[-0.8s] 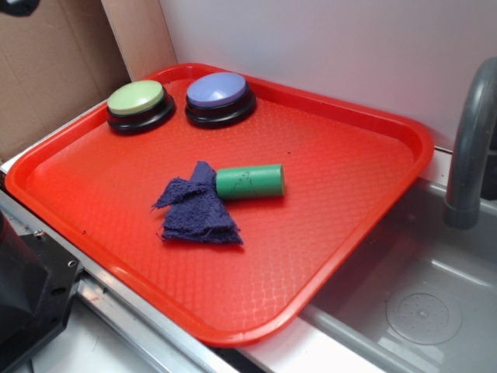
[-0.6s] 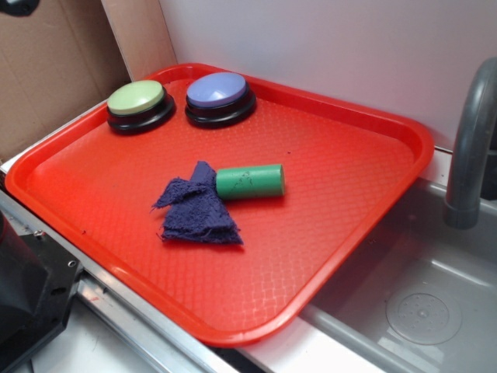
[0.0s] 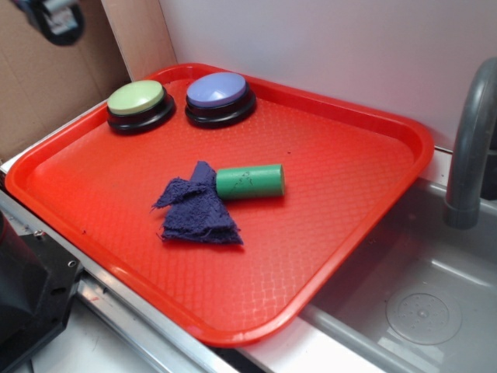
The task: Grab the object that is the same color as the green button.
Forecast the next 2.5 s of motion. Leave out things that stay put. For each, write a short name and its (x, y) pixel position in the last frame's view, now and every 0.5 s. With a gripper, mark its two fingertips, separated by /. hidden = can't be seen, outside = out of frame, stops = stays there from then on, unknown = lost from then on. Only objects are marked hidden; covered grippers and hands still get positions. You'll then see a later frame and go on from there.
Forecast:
green cylinder: (250, 182) (250, 182) (250, 182) (248, 180) (239, 171) (229, 163)
dark blue cloth: (197, 209) (197, 209) (197, 209) (196, 209) (190, 212) (184, 214)
robot's right gripper: (46, 17)/(75, 39) (157, 49)/(171, 86) (237, 112)/(244, 154) (262, 170)/(266, 212) (261, 185)/(266, 221) (244, 179)/(251, 209)

